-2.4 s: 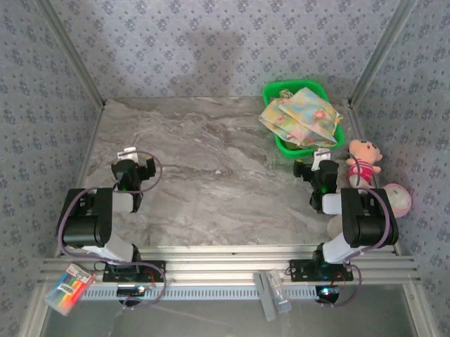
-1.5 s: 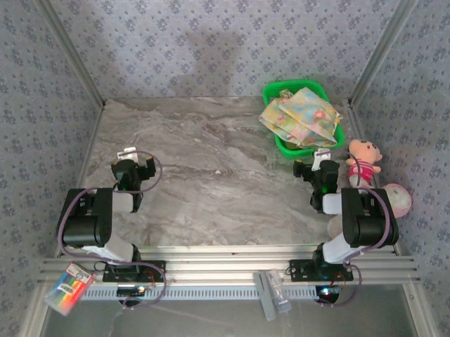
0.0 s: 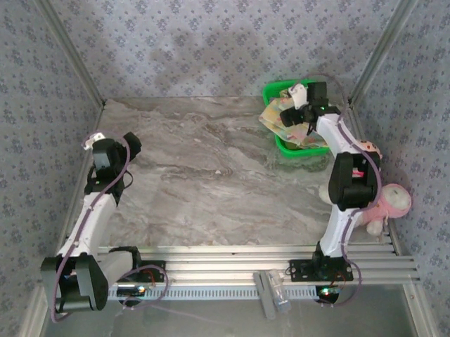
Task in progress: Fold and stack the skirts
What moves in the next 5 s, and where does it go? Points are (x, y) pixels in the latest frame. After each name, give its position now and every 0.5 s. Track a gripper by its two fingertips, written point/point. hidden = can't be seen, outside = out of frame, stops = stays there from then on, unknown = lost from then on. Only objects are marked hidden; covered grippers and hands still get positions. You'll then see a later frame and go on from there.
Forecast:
pastel floral skirt: (301, 119) (298, 120) (252, 120) (187, 125) (206, 176) (206, 176) (206, 176) (207, 175) (212, 159) stops
robot's left gripper: (110, 154)/(129, 137) (116, 150)/(136, 135) (124, 143)/(142, 128) (131, 135)/(147, 120) (149, 142)/(165, 126) (144, 160)/(161, 143) (132, 180)/(151, 164) (149, 173)/(150, 173) (153, 144)/(156, 142) (141, 170)/(162, 157) (153, 183)/(171, 167)
robot's right gripper: (286, 116)/(304, 107) (291, 109)/(291, 109) (227, 78)/(227, 78) (216, 83)/(216, 83) (252, 131)/(271, 135) (250, 173)/(269, 174) (256, 198)/(269, 199) (261, 197)/(261, 197) (266, 173)/(266, 173) (259, 179)/(276, 181) (243, 177)/(264, 176)

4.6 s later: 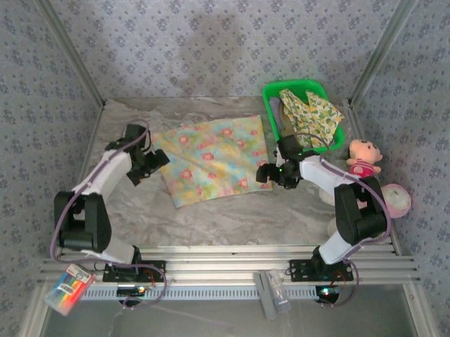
pastel floral skirt: (213, 159) (213, 159) (217, 157) (221, 154) (214, 154) stops
robot's left gripper: (144, 178)/(164, 164) (159, 166)/(177, 151) (173, 149)/(189, 136) (198, 172)/(212, 156) (175, 174)/(189, 156) (145, 186)/(160, 166) (145, 193)/(159, 176) (152, 196)/(164, 184) (161, 190)/(170, 183) (155, 200)/(165, 192) (156, 198)/(161, 195)
robot's right gripper: (260, 179)/(280, 183) (239, 177)/(260, 176) (230, 180)/(250, 181) (224, 144)/(243, 145) (236, 144)/(256, 135) (245, 204)/(248, 189) (246, 206)/(246, 197) (247, 199)/(247, 198) stops

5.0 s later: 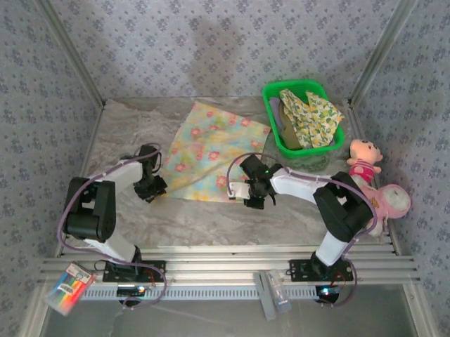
pastel floral skirt: (212, 156) (214, 152) (210, 124) (200, 86) (201, 164) (198, 185) (200, 183) (210, 170) (214, 164) stops
robot's left gripper: (156, 198)/(161, 195) (154, 184)/(155, 184) (154, 87)/(155, 87) (136, 67)/(137, 67) (143, 204)/(143, 204) (128, 226)/(141, 207) (148, 218)/(162, 197) (150, 208)/(166, 189) (156, 213)/(174, 195) (158, 220)/(175, 201) (159, 220)/(176, 202)
robot's right gripper: (246, 201)/(246, 201) (247, 194)/(247, 194) (255, 101)/(256, 101) (258, 77)/(258, 77) (239, 207)/(239, 207) (228, 214)/(234, 195) (207, 167)/(226, 164) (218, 135)/(236, 142) (244, 155)/(262, 161) (260, 193)/(269, 199) (258, 196)/(265, 201)

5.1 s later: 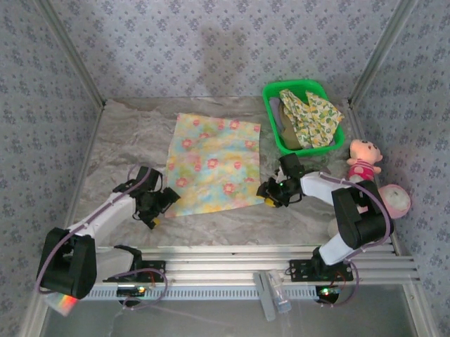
pastel floral skirt: (214, 164) (214, 164) (214, 166) (213, 159) (212, 146) (212, 141) (212, 136) (212, 135) (212, 139) (213, 145) (215, 160)
robot's left gripper: (160, 220)/(176, 202) (165, 218)/(177, 205) (170, 214)/(170, 214) (159, 179)/(159, 179) (166, 131)/(166, 131) (168, 120)/(169, 119) (166, 110)/(173, 106) (183, 122)/(201, 111) (192, 145)/(208, 132) (189, 157)/(206, 144) (183, 186)/(203, 174)
robot's right gripper: (258, 196)/(264, 201) (260, 200)/(260, 201) (259, 200)/(260, 200) (261, 169)/(261, 169) (260, 134)/(260, 134) (259, 121)/(259, 121) (250, 103)/(256, 108) (235, 102)/(252, 111) (228, 123)/(246, 131) (227, 144)/(246, 151) (241, 175)/(262, 183)

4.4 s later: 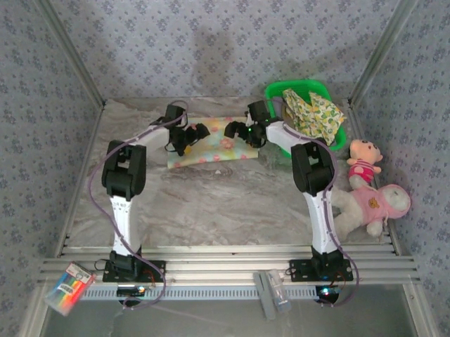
pastel floral skirt: (212, 142) (215, 157) (217, 172) (218, 181) (217, 179) (216, 179) (216, 179) (215, 179) (219, 177) (217, 177) (213, 179)
robot's left gripper: (191, 150)/(207, 137) (189, 185)/(208, 174) (183, 166)/(203, 153) (186, 160)/(204, 147) (183, 160)/(201, 147) (182, 160)/(201, 148) (182, 161)/(201, 149) (182, 161)/(200, 149) (175, 166)/(194, 154) (187, 178)/(194, 174) (189, 178)/(193, 175)
robot's right gripper: (227, 135)/(246, 142) (236, 175)/(256, 183) (238, 153)/(261, 156) (239, 161)/(242, 162) (243, 158)/(252, 160) (252, 164)/(266, 167) (254, 177)/(265, 183) (252, 177)/(256, 181) (258, 171)/(259, 171) (242, 159)/(243, 159) (216, 165)/(217, 166)

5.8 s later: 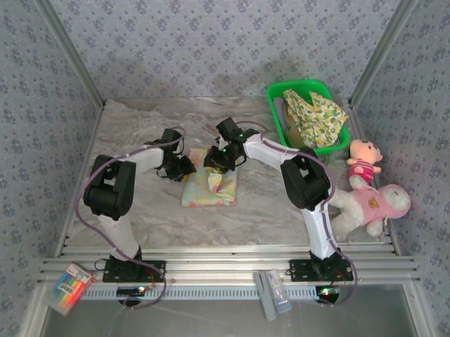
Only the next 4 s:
pastel floral skirt: (210, 179) (211, 180) (213, 182) (214, 185) (214, 185) (212, 182) (208, 176) (203, 175) (202, 173)
robot's left gripper: (188, 177)/(193, 174) (173, 168)/(179, 164) (206, 180)/(211, 177) (196, 179)/(206, 175) (184, 182)/(198, 177) (181, 185)/(192, 181) (183, 184)/(183, 184) (178, 183)/(178, 183) (177, 182)/(177, 181)
robot's right gripper: (206, 168)/(212, 171) (205, 158)/(211, 159) (225, 158)/(225, 158) (233, 182)/(241, 184) (233, 170)/(241, 169) (224, 161)/(224, 161) (216, 150)/(217, 150) (216, 154)/(221, 154) (212, 159)/(217, 158)

